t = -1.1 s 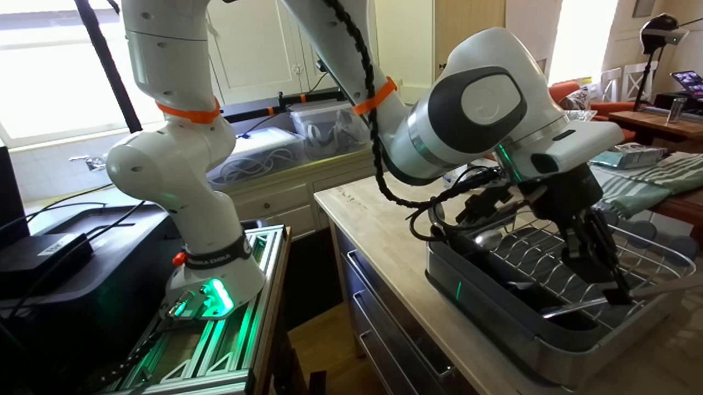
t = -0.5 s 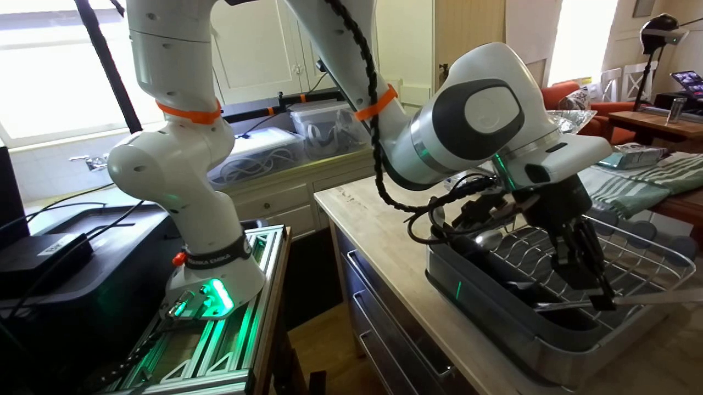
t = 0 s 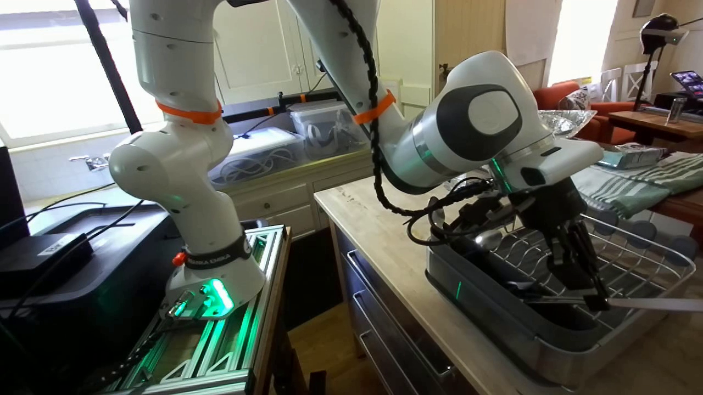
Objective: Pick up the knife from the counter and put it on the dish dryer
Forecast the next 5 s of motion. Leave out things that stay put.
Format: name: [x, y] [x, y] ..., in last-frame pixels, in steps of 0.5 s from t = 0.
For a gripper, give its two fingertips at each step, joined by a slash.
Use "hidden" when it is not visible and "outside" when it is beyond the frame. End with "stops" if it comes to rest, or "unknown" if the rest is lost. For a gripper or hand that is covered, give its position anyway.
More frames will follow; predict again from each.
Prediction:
silver table knife: [621, 303] [619, 299] [619, 296] [616, 292] [612, 285] [615, 297] [628, 324] stops
gripper: [601, 309]/[601, 302] [598, 305]/[598, 300] [593, 302]/[594, 297] [583, 302]/[585, 298] [577, 297]/[580, 293] [572, 294]/[576, 290] [548, 297]/[565, 285] [551, 283]/[577, 267] [573, 258]/[601, 241] [580, 223]/[596, 199] [541, 216]/[546, 193]

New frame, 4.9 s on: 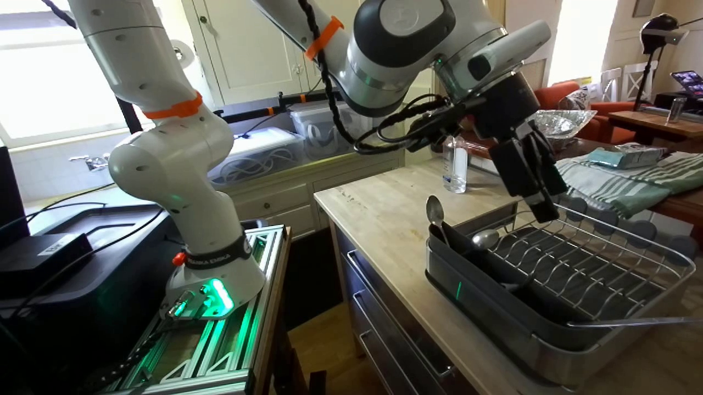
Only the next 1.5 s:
gripper: [553, 219]/[560, 195] [517, 193]/[514, 174] [500, 162]/[488, 154] [498, 143]/[474, 137]

